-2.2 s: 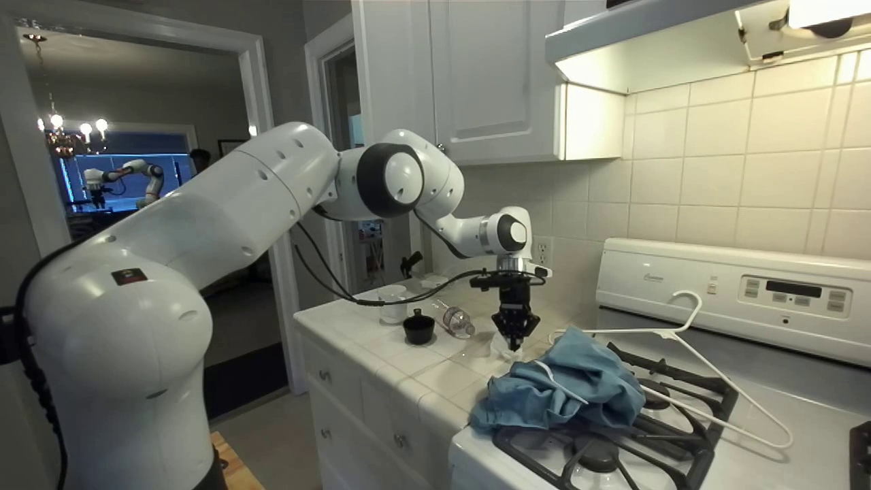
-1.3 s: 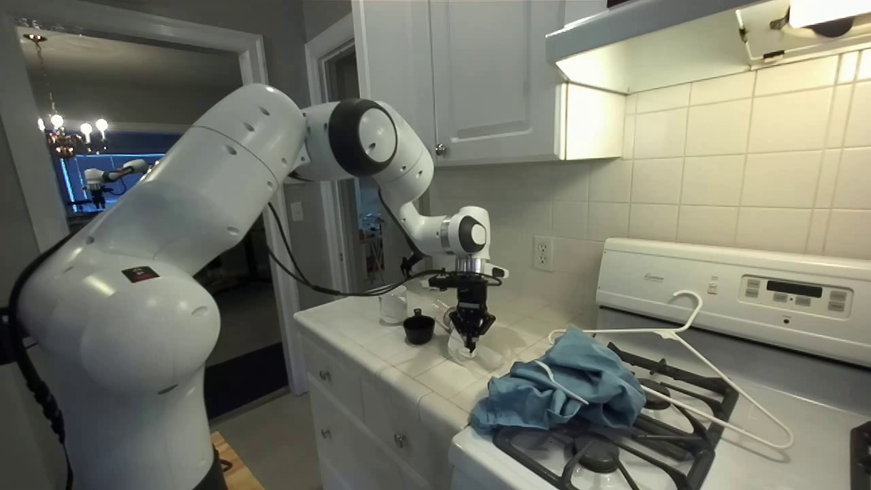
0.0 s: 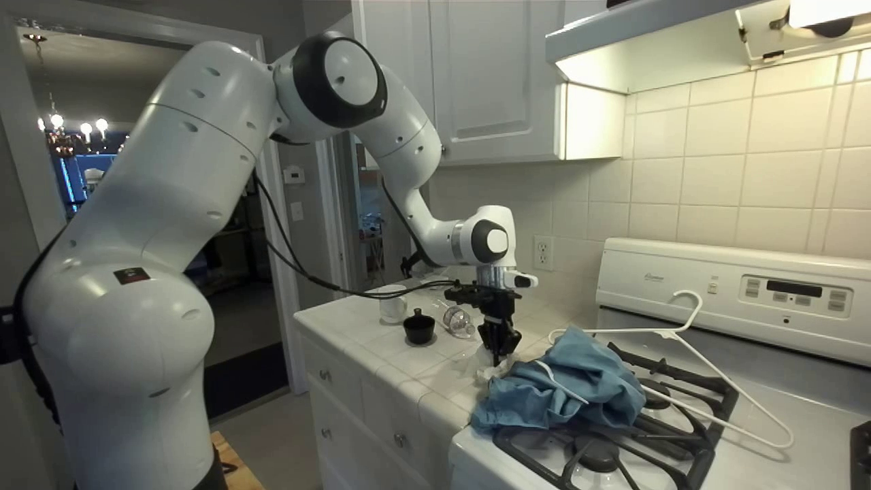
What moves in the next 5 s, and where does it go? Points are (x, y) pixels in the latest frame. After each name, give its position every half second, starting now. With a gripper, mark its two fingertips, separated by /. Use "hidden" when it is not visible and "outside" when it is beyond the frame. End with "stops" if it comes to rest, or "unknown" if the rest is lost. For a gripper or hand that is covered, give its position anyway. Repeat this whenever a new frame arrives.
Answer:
white paper towel: (491, 363) (503, 360) (510, 355) (500, 357) (498, 359) (493, 372) stops
gripper: (500, 371)/(500, 371) (511, 358)/(511, 358) (522, 353)/(522, 353) (509, 350)/(508, 350) (504, 358)/(504, 358) (502, 380)/(501, 380) (498, 374)/(488, 372) (492, 342)/(464, 338) (481, 328)/(444, 329) stops

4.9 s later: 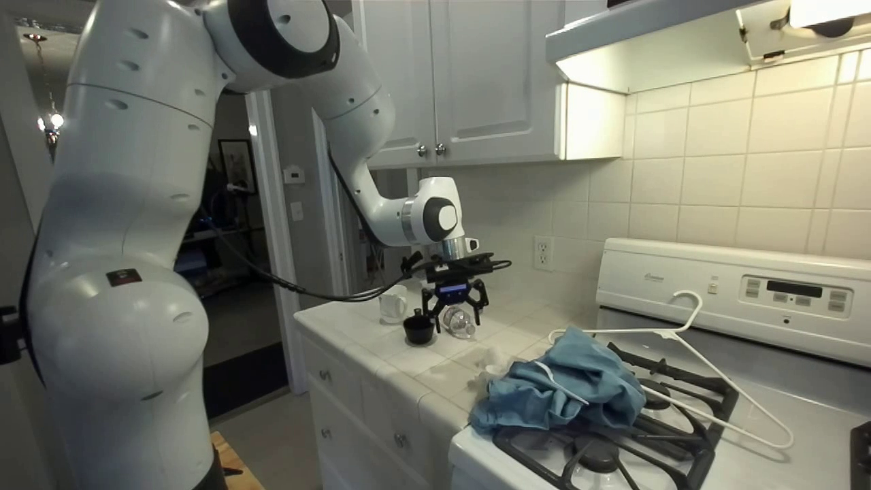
gripper: (477, 323)/(441, 331) (484, 315)/(452, 326) (482, 317)/(453, 329) (486, 320)/(458, 331) (487, 322)/(462, 333) (485, 324)/(461, 333) (481, 327)/(460, 335) (477, 331)/(463, 335) (475, 332)/(466, 335) (478, 331)/(469, 335) (484, 331)/(475, 335)

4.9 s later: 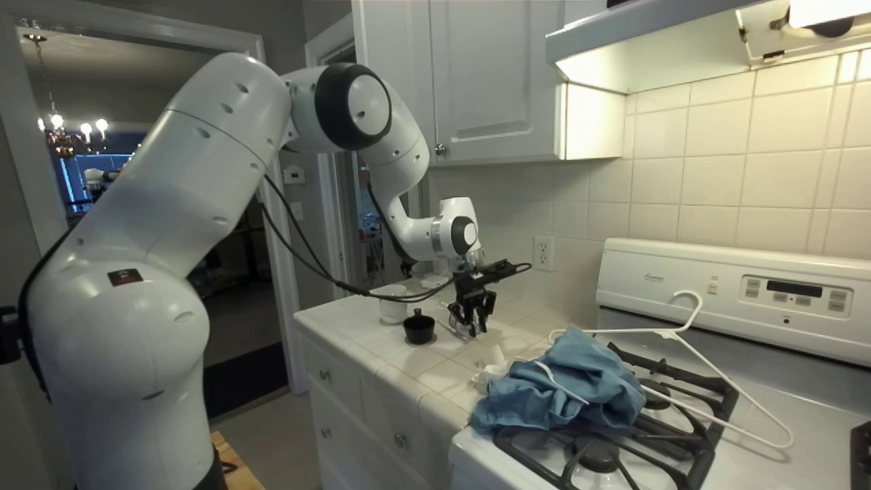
clear plastic water bottle: (461, 320) (466, 317) (473, 316) (479, 312) (491, 299) (503, 287) (511, 293) (515, 303) (520, 311) stops
gripper: (483, 331)/(474, 335) (491, 324)/(483, 329) (498, 313)/(490, 318) (508, 299)/(501, 305) (517, 272)/(512, 277) (522, 251)/(519, 255) (527, 250)/(525, 254) (532, 266)/(530, 270) (535, 275)/(532, 280) stops

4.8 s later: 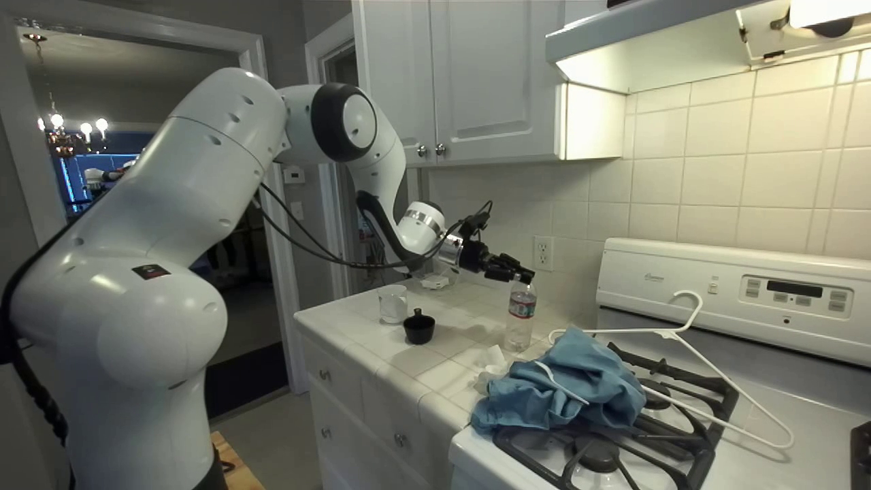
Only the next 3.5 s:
gripper: (532, 274)/(530, 278) (532, 273)/(530, 276) (532, 271)/(530, 274) (530, 264)/(525, 270) (523, 256)/(516, 265) (507, 245)/(497, 257) (495, 249)/(473, 263) (481, 271)/(442, 284)

